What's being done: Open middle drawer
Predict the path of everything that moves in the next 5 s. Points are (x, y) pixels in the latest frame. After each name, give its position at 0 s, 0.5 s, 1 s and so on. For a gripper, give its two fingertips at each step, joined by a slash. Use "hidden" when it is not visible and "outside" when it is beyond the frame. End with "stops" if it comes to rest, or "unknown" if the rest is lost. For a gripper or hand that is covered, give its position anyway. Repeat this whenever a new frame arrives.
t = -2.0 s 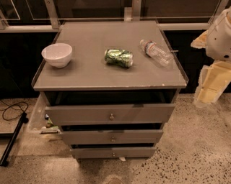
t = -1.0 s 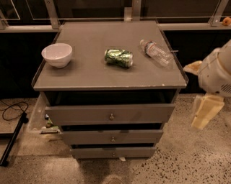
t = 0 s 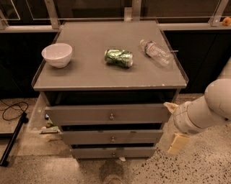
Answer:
robot gripper: (164, 104)/(170, 153) (160, 109)/(164, 157) (154, 119)/(156, 162) (147, 125)/(149, 166) (143, 126)/(145, 166) (143, 125)/(144, 164) (144, 125)/(144, 162) (145, 124)/(143, 159) (145, 124)/(143, 158) (144, 124)/(143, 158) (143, 125)/(143, 158)

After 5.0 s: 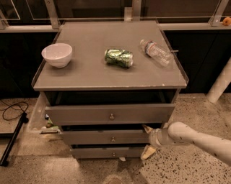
gray middle drawer: (112, 134) (112, 134) (112, 134) (112, 134) (112, 135) (111, 137) stops
robot gripper: (143, 125)/(143, 158) (143, 125)/(141, 159) (141, 124)/(138, 155) (138, 125)/(137, 148) (136, 128)/(136, 139) (136, 132)/(136, 141) (136, 135)/(137, 142) (136, 136)/(137, 145) (136, 136)/(138, 152) (140, 126)/(142, 160) (140, 126)/(141, 161)

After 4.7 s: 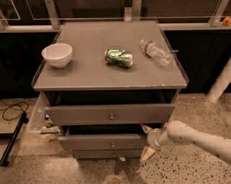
gray middle drawer: (111, 137) (111, 137) (111, 137) (111, 142) (110, 148) stops
robot gripper: (141, 124)/(142, 160) (140, 126)/(141, 161) (139, 128)/(138, 157) (139, 139)/(139, 155) (143, 156)/(144, 164) (144, 158)/(144, 165) (144, 156)/(145, 169) (146, 149)/(148, 176) (147, 144)/(150, 182) (147, 146)/(150, 183) (146, 149)/(147, 181)

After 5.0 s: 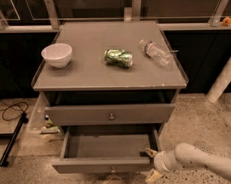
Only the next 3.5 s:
robot gripper: (146, 149)/(147, 181) (146, 153)/(145, 174) (145, 156)/(145, 172) stops

